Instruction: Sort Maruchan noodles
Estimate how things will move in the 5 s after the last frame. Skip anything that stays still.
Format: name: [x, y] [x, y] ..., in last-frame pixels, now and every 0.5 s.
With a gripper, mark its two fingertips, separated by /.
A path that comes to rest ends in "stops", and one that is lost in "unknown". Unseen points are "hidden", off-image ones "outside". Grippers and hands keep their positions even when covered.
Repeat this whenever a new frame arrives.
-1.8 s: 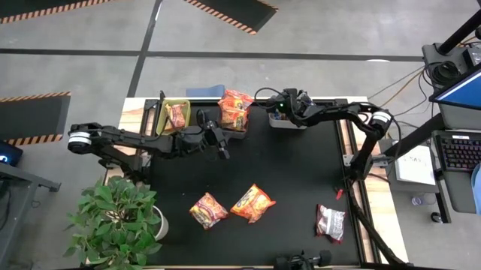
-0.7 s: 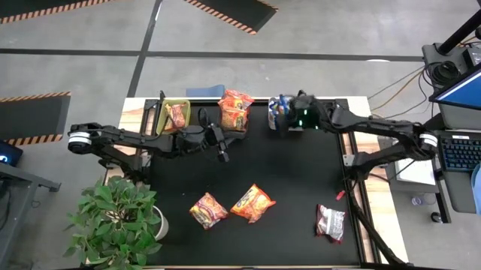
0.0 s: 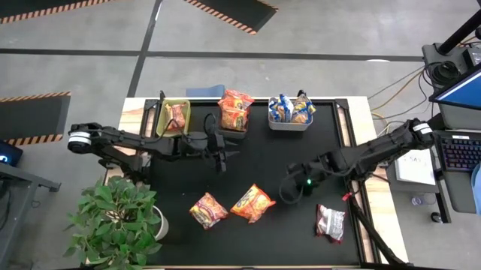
red and white noodle packet: [330, 224] [330, 224] [329, 224] [290, 187] [274, 174] [273, 173] [272, 173] [272, 173] [270, 169] [264, 163] [261, 160]
left gripper: [238, 145]/[239, 152] [238, 148]/[239, 155] [239, 151]/[240, 158] [241, 152]/[242, 160] [246, 154]/[246, 162] [249, 154]/[249, 162] [250, 153]/[251, 160] [251, 152]/[251, 159] [252, 150]/[252, 157] [253, 150]/[253, 163] [254, 151]/[253, 166]
right gripper: [294, 188]/[288, 179] [308, 205]/[303, 199] [321, 222]/[318, 218] [292, 187]/[291, 184] [280, 176]/[279, 172] [278, 176]/[278, 169] [274, 181]/[274, 172] [272, 182]/[271, 177] [273, 174]/[272, 170] [269, 164]/[268, 161] [266, 161]/[265, 159]

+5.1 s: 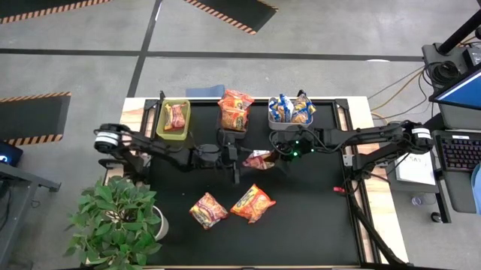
red and white noodle packet: [260, 160] [261, 160] [262, 158] [242, 144] [205, 120] [183, 114] [170, 113] [172, 114] stops
left gripper: [255, 151]/[253, 166] [257, 155]/[257, 162] [258, 157]/[258, 159] [238, 143]/[240, 145] [202, 121]/[205, 123] [182, 114]/[184, 116] [169, 113]/[172, 114] [171, 114]/[174, 115] [173, 114]/[176, 117] stops
right gripper: [265, 160]/[265, 158] [265, 160]/[265, 158] [266, 160]/[264, 153] [268, 146]/[268, 136] [266, 138]/[268, 128] [265, 136]/[268, 126] [264, 134]/[267, 124] [264, 131]/[267, 120] [264, 127]/[267, 116] stops

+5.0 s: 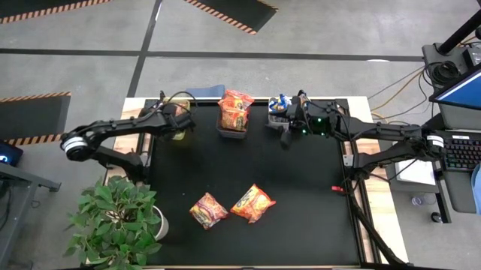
left gripper: [174, 114]/[178, 118] [171, 114]/[179, 119] [171, 118]/[179, 122] [173, 119]/[180, 123] [174, 119]/[182, 123] [185, 122]/[192, 129] [197, 139]/[199, 147] [208, 165]/[205, 175] [219, 179]/[217, 190] [231, 193]/[228, 205] [236, 195]/[234, 206]
right gripper: [264, 124]/[268, 113] [265, 121]/[269, 110] [265, 121]/[269, 110] [265, 121]/[269, 110] [265, 121]/[269, 110] [264, 139]/[266, 128] [262, 165]/[261, 154] [259, 189]/[255, 179] [258, 193]/[254, 184] stops

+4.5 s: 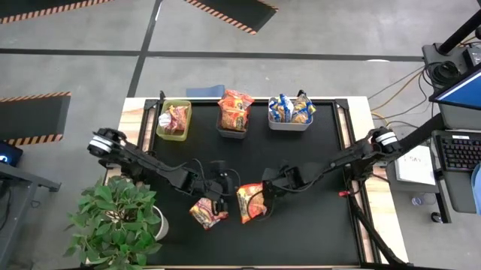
orange noodle packet: [252, 202] [252, 202] [253, 202] [253, 202] [253, 201] [252, 200] [251, 200] [250, 196] [246, 175] [243, 146] [238, 127]
left gripper: [231, 193]/[228, 205] [236, 195]/[234, 206] [242, 197]/[239, 207] [247, 199]/[244, 208] [248, 198]/[245, 208] [248, 198]/[245, 208] [248, 197]/[245, 207] [244, 194]/[241, 204] [231, 178]/[230, 189] [218, 157]/[218, 164] [210, 141]/[210, 146]
right gripper: [256, 198]/[254, 189] [258, 197]/[255, 188] [259, 196]/[256, 186] [260, 195]/[257, 185] [257, 197]/[254, 187] [253, 200]/[251, 194] [250, 199]/[249, 196] [250, 194]/[249, 191] [247, 174]/[246, 171] [244, 146]/[244, 143] [239, 129]/[239, 126]

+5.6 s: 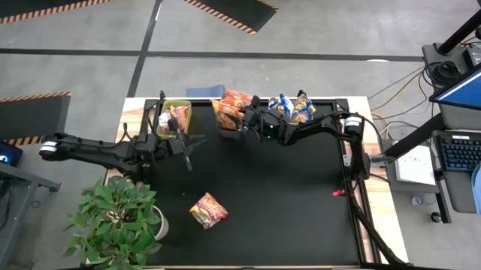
orange noodle packet: [228, 116] [228, 117] [227, 121] [227, 123] [227, 123] [228, 123] [231, 124] stops
left gripper: [206, 136]/[207, 140] [203, 134]/[204, 138] [202, 133]/[203, 137] [202, 133]/[203, 137] [202, 133]/[204, 137] [202, 132]/[204, 137] [202, 132]/[204, 137] [202, 133]/[204, 138] [204, 140]/[205, 144] [206, 158]/[204, 164] [209, 185]/[201, 192]
right gripper: [229, 118]/[230, 115] [230, 121]/[231, 117] [233, 127]/[234, 113] [235, 125]/[238, 107] [228, 126]/[230, 112] [225, 124]/[226, 116] [232, 124]/[232, 117] [237, 124]/[237, 118] [248, 124]/[248, 118] [258, 126]/[258, 120] [268, 128]/[268, 124]

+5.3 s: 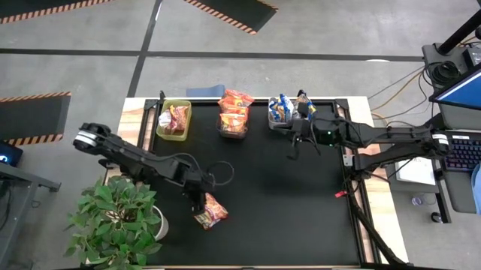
red and yellow noodle packet: [209, 211] [209, 211] [210, 211] [216, 198] [220, 186] [219, 185] [219, 185] [218, 181] [218, 175] [216, 163] [195, 135]
left gripper: [211, 200]/[199, 208] [212, 205]/[202, 211] [212, 210]/[205, 214] [215, 197]/[211, 200] [218, 183]/[214, 186] [215, 182]/[212, 185] [214, 182]/[211, 186] [215, 177]/[211, 181] [215, 171]/[213, 174] [213, 159]/[210, 163] [194, 136]/[194, 138]
right gripper: [274, 130]/[274, 127] [272, 131]/[273, 128] [271, 132]/[272, 129] [271, 132]/[272, 129] [271, 133]/[272, 130] [271, 133]/[272, 130] [271, 133]/[272, 130] [271, 133]/[271, 129] [271, 133]/[271, 129] [258, 125]/[258, 121] [259, 123]/[259, 120]

